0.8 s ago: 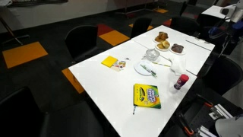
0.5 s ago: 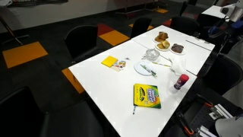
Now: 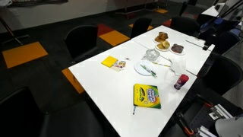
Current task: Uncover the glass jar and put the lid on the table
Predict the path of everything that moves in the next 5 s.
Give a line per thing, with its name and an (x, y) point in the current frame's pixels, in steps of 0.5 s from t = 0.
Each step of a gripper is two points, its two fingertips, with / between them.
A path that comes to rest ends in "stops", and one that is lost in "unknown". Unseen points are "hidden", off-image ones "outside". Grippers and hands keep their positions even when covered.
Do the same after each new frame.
black robot gripper: (205, 49)/(210, 47) (188, 46)/(195, 42) (178, 42)/(186, 38) (176, 41)/(183, 37) (170, 43)/(177, 39) (164, 45)/(170, 42) (157, 47)/(163, 45) (155, 50)/(159, 47) (154, 51)/(156, 49) (153, 50)/(155, 49) (153, 50)/(154, 49)

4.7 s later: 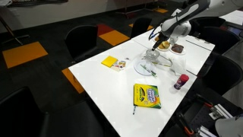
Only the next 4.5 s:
clear glass lid: (153, 53) (152, 53) (152, 53) (145, 58) (138, 64) (132, 69) (131, 72) (129, 75) stops
green and white pen: (148, 70) (148, 70) (148, 70) (148, 70) (148, 70) (148, 70) (143, 72) (138, 74) stops
black robot gripper: (153, 50)/(154, 49) (152, 49)/(154, 49) (152, 49)/(154, 48) (145, 55)/(147, 54) (138, 60)/(140, 59) (132, 66)/(134, 65) (130, 69)/(132, 68) (129, 72)/(131, 71) (132, 71)/(135, 69) (135, 70)/(139, 67)

